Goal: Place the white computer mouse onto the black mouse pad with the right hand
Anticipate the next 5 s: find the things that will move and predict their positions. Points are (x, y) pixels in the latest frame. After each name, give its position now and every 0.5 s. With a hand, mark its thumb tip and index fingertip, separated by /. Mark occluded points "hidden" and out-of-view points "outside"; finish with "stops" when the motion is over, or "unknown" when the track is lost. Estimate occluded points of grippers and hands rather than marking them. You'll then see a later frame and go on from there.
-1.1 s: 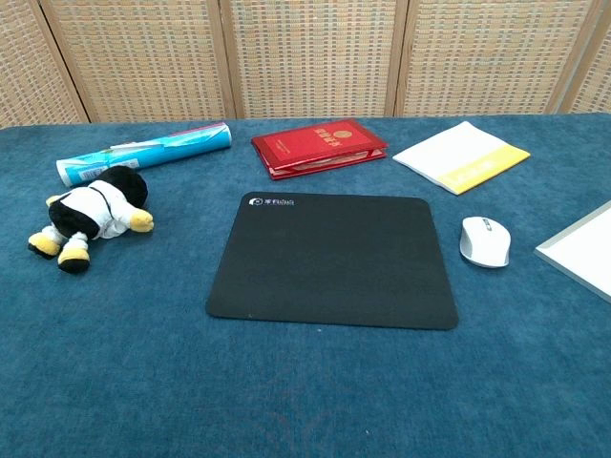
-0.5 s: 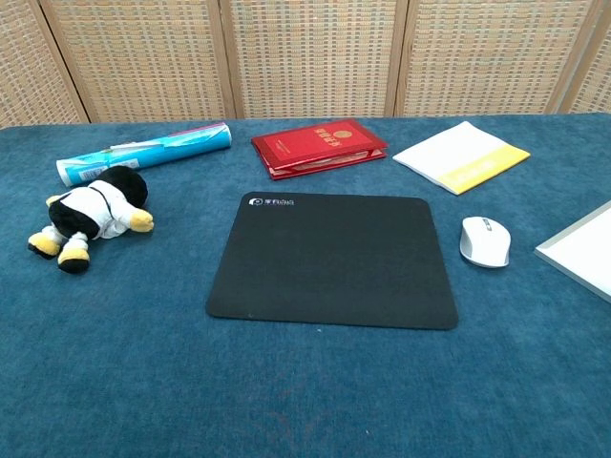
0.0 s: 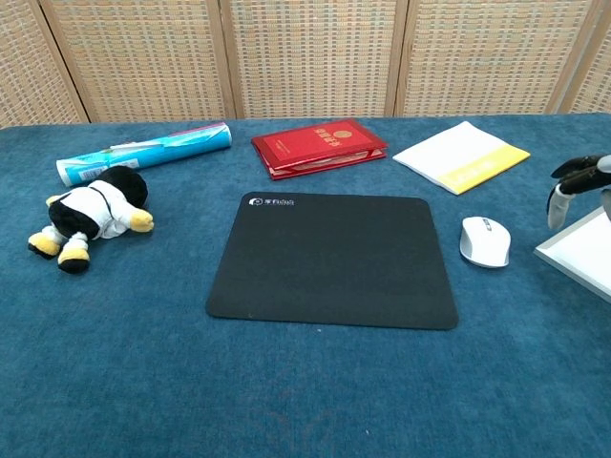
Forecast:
white computer mouse: (485, 241) (485, 241) (480, 239) (460, 232) (460, 232) (460, 232) (460, 232) (439, 207) (354, 206) (323, 241) (327, 245)
five-fingered robot hand: (606, 196)/(555, 227) (582, 222)/(540, 251) (541, 233)/(503, 261) (491, 221)/(453, 227) (487, 240)/(432, 169) (495, 248)/(428, 190) (483, 247)/(428, 214) (459, 224)/(414, 199) (379, 219)/(324, 202) (350, 245)/(292, 242) (365, 242)/(297, 241)

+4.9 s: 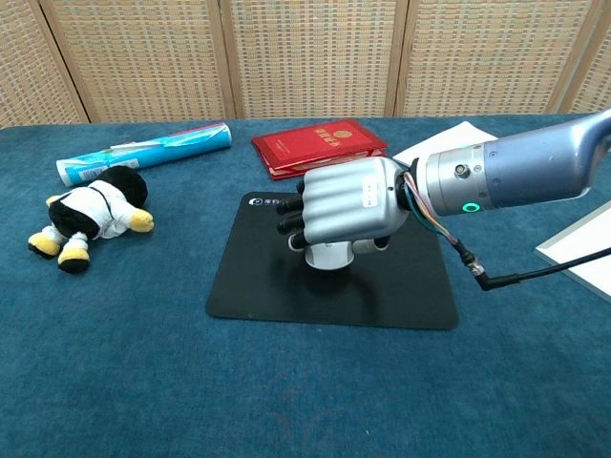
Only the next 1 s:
five-fingered robot hand: (355, 247)/(299, 248) (402, 222)/(290, 211) (554, 177)/(471, 77)

